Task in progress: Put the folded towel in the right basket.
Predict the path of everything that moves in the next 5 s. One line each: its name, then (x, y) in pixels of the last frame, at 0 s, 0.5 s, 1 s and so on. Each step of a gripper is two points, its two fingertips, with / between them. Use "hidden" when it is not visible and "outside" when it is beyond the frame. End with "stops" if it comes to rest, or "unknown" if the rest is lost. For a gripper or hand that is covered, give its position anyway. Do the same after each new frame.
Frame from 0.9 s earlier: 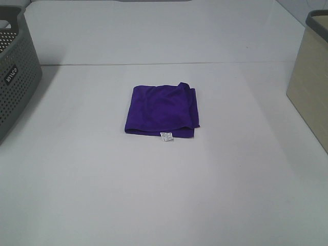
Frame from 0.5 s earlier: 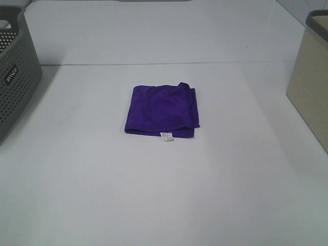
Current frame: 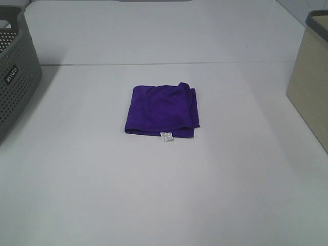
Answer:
black robot gripper: outside outside outside outside outside outside outside (230, 63)/(278, 74) (199, 79)/(239, 91) (187, 94)/(219, 105) (181, 96)/(212, 108)

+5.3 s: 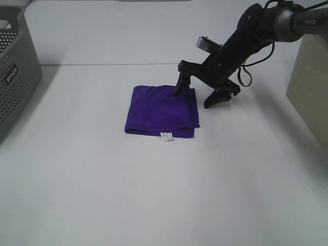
folded purple towel: (162, 111) (139, 113) (139, 101) (177, 57) (236, 1) hidden hidden hidden hidden hidden hidden
black robot gripper: (175, 95)/(206, 108) (145, 104)/(163, 109) (146, 90)/(150, 90) (144, 57)/(148, 56) outside outside outside outside outside outside outside

